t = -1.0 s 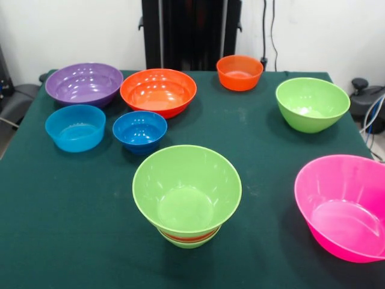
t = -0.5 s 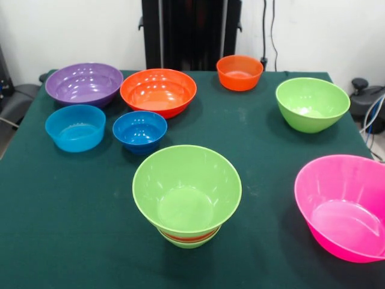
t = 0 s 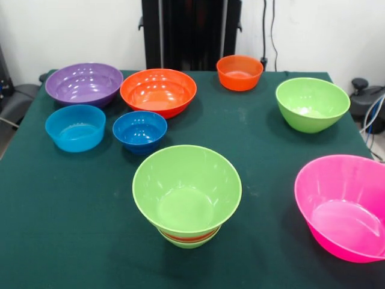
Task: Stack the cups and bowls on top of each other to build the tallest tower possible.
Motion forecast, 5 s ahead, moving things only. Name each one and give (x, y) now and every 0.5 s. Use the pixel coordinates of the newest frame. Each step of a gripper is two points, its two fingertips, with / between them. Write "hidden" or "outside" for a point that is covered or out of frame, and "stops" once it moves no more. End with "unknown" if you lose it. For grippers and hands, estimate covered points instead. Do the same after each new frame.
robot gripper: outside outside outside outside (370, 70)/(379, 77) (328, 81)/(350, 87) (293, 80)/(314, 86) (282, 67)/(299, 74) (295, 51)/(310, 62) (315, 48)/(332, 58) (307, 41)/(323, 49)

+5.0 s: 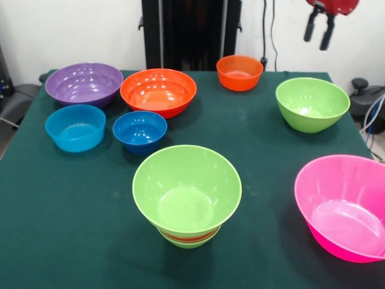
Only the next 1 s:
robot gripper: (307, 41)/(323, 49) (264, 28)/(283, 36) (232, 26)/(253, 33)

